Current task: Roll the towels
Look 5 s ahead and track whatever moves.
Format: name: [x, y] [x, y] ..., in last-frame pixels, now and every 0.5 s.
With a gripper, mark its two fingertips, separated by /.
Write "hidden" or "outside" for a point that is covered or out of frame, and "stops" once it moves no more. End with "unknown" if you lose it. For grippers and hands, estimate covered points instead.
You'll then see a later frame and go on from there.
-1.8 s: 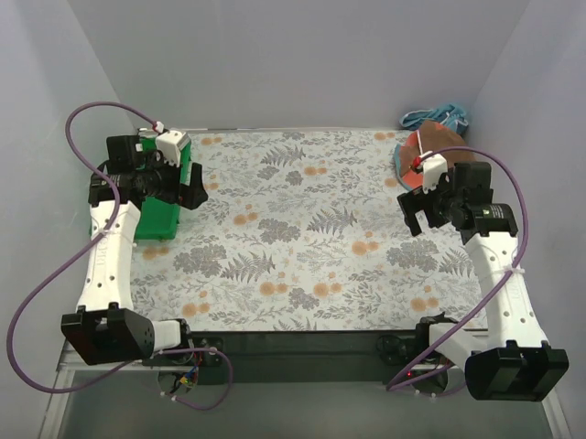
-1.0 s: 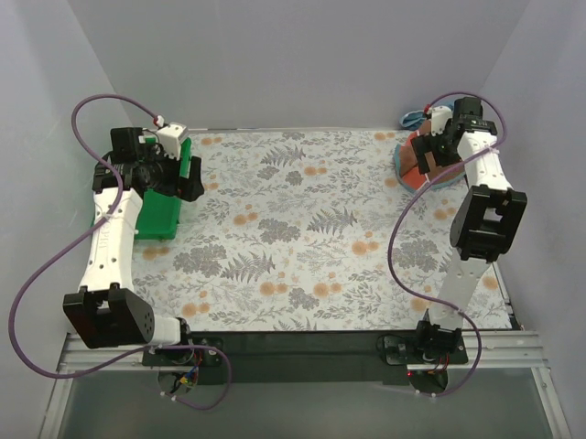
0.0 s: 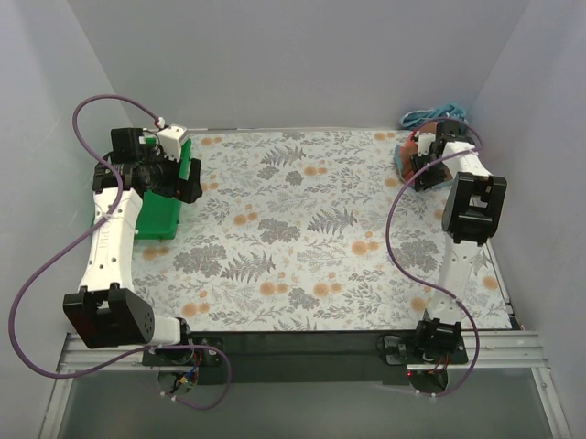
orange and brown bear towel: [434, 155] [401, 202] [381, 223] [375, 225] [375, 225] [372, 222] [356, 232] [349, 249] [346, 261] [346, 261] [358, 218]
robot's left gripper: [171, 181]/[203, 192] [172, 181]/[204, 192] [185, 184]/[213, 196] [255, 205]/[271, 221] [295, 214]/[308, 225] [317, 218]/[319, 219] [279, 203]/[280, 206] [276, 238]/[273, 259] [302, 253]/[296, 272] [306, 268]/[303, 274] [286, 198]/[286, 201]
robot's right gripper: [416, 190]/[424, 188] [377, 223]/[379, 223] [330, 223]/[343, 212] [403, 246]/[420, 236] [402, 253]/[414, 245] [417, 245]/[418, 245] [440, 226]/[441, 226] [439, 269]/[441, 268] [438, 272]/[439, 271] [439, 266]/[440, 266] [459, 195]/[461, 194]

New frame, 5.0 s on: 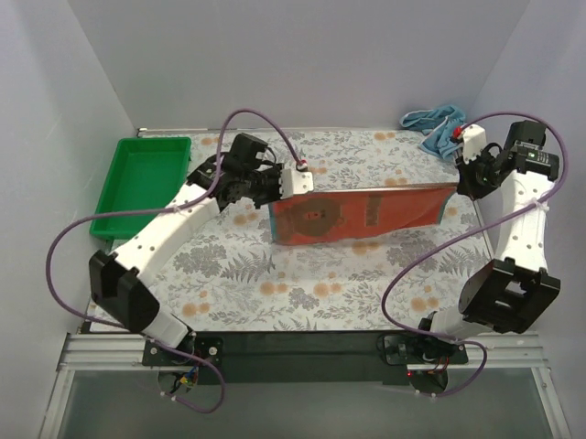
orange and brown bear towel: [359, 215] [341, 226] [337, 230] [334, 233] [330, 232] [324, 225] [319, 218] [319, 218] [318, 221] [318, 224] [318, 226]
robot's left gripper: [283, 194]/[283, 197] [250, 205]/[251, 208] [254, 209]/[256, 213] [237, 184]/[250, 197] [256, 227]/[260, 232] [255, 209]/[259, 213] [243, 204]/[253, 214] [239, 239]/[244, 245] [241, 238]/[246, 243] [235, 248]/[238, 251] [231, 227]/[244, 244]
robot's right gripper: [460, 192]/[461, 191] [456, 212]/[458, 211] [418, 208]/[419, 207] [413, 196]/[434, 188] [413, 248]/[419, 245] [398, 265]/[402, 262] [404, 236]/[410, 233] [393, 248]/[398, 245] [397, 254]/[401, 252] [402, 255]/[407, 251] [390, 261]/[405, 243]

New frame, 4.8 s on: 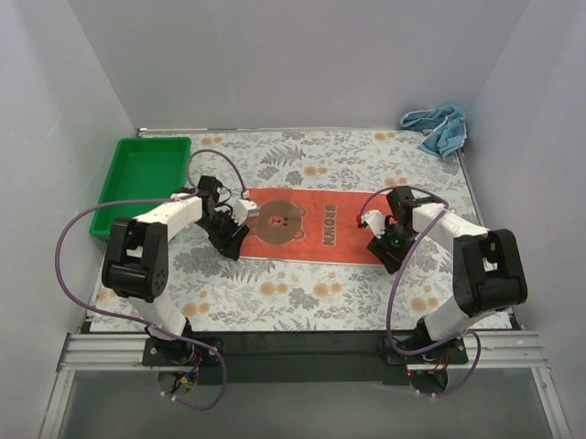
orange and brown bear towel: [318, 226] [318, 226] [318, 226] [318, 226] [318, 226] [318, 226] [318, 226] [318, 221] [319, 224] [318, 236] [318, 239]
robot's left gripper: [232, 249]/[238, 258] [239, 176]/[250, 188] [242, 190]/[251, 197] [239, 187]/[250, 194] [241, 182]/[250, 188] [244, 185]/[251, 189] [247, 189]/[249, 190] [243, 180]/[245, 181] [236, 181]/[238, 183] [230, 230]/[231, 232] [231, 241]/[232, 244]
robot's right gripper: [391, 272]/[401, 259] [409, 193]/[421, 184] [401, 196]/[413, 191] [394, 199]/[398, 198] [395, 198]/[396, 198] [395, 199]/[396, 198] [395, 198]/[396, 198] [396, 187]/[397, 186] [402, 183]/[403, 182] [403, 226]/[404, 225] [402, 235]/[403, 234]

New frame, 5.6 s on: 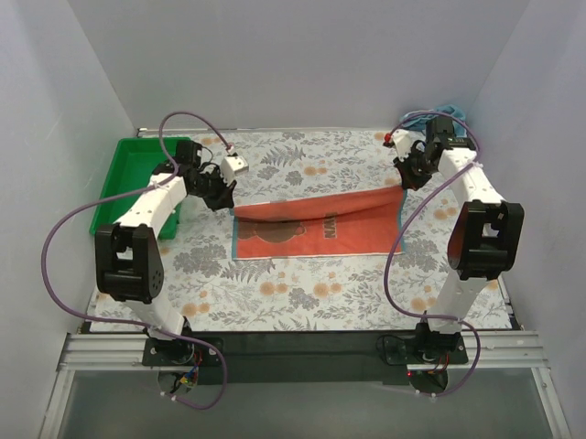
orange and brown bear towel: [320, 225] [319, 233] [318, 238] [318, 238] [318, 238] [318, 238] [318, 238] [320, 231] [323, 226] stops
robot's left gripper: [232, 204]/[234, 206] [231, 234]/[232, 236] [231, 236]/[232, 239] [232, 240]/[233, 242] [231, 241]/[233, 246] [229, 231]/[235, 242] [239, 236]/[242, 240] [243, 219]/[247, 222] [238, 222]/[247, 229] [236, 212]/[250, 222] [236, 213]/[250, 223]
robot's right gripper: [404, 188]/[405, 187] [403, 222]/[404, 221] [403, 233]/[404, 232] [405, 231]/[406, 230] [404, 235]/[407, 232] [408, 221]/[417, 209] [389, 229]/[394, 224] [396, 244]/[400, 239] [409, 215]/[420, 209] [406, 223]/[417, 220] [396, 230]/[399, 230]

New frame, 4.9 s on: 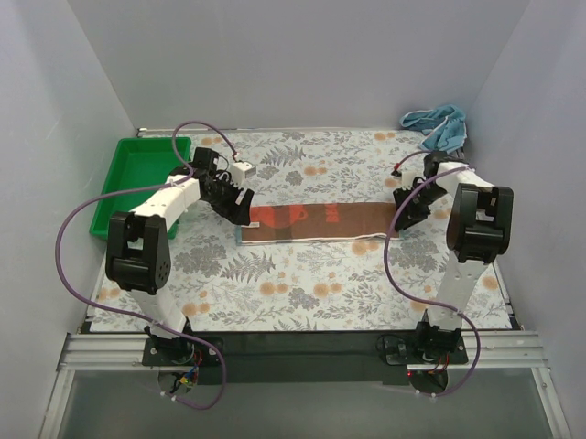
orange and brown bear towel: [320, 223] [331, 223] [340, 223] [340, 223] [341, 223] [341, 223] [336, 222] [328, 223] [322, 223] stops
robot's right gripper: [396, 230]/[402, 229] [416, 227]/[417, 227] [403, 216]/[404, 216] [417, 227]/[428, 227] [416, 229]/[429, 230] [418, 231]/[420, 232] [421, 225]/[422, 225] [380, 218]/[381, 218] [354, 226]/[355, 226] [346, 228]/[350, 227] [355, 206]/[359, 205]

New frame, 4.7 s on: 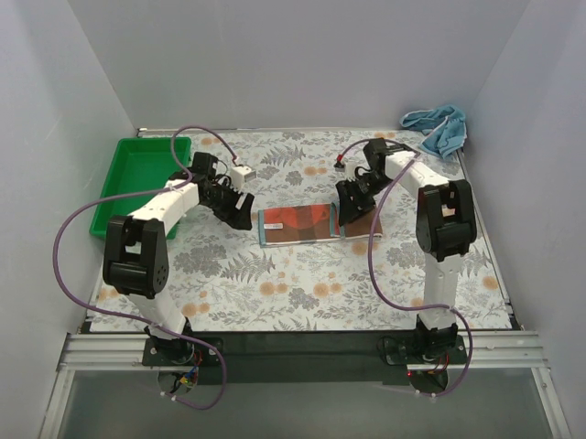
orange and brown bear towel: [320, 223] [320, 223] [321, 228] [317, 234] [316, 234] [316, 232] [317, 229] [317, 229] [317, 229] [317, 236] [316, 239]
robot's left gripper: [238, 217]/[252, 227] [256, 226]/[264, 234] [266, 224]/[270, 227] [261, 182]/[269, 188] [273, 209]/[281, 215] [286, 198]/[291, 201] [263, 178]/[276, 199] [302, 256]/[295, 282] [314, 275]/[309, 288] [310, 287]/[309, 290] [314, 272]/[313, 275]
robot's right gripper: [340, 224]/[349, 222] [370, 207]/[372, 206] [365, 244]/[367, 243] [330, 266]/[334, 264] [355, 257]/[358, 256] [340, 272]/[343, 272] [334, 234]/[339, 231] [321, 254]/[325, 252] [323, 257]/[327, 255] [323, 267]/[325, 266] [326, 249]/[329, 248]

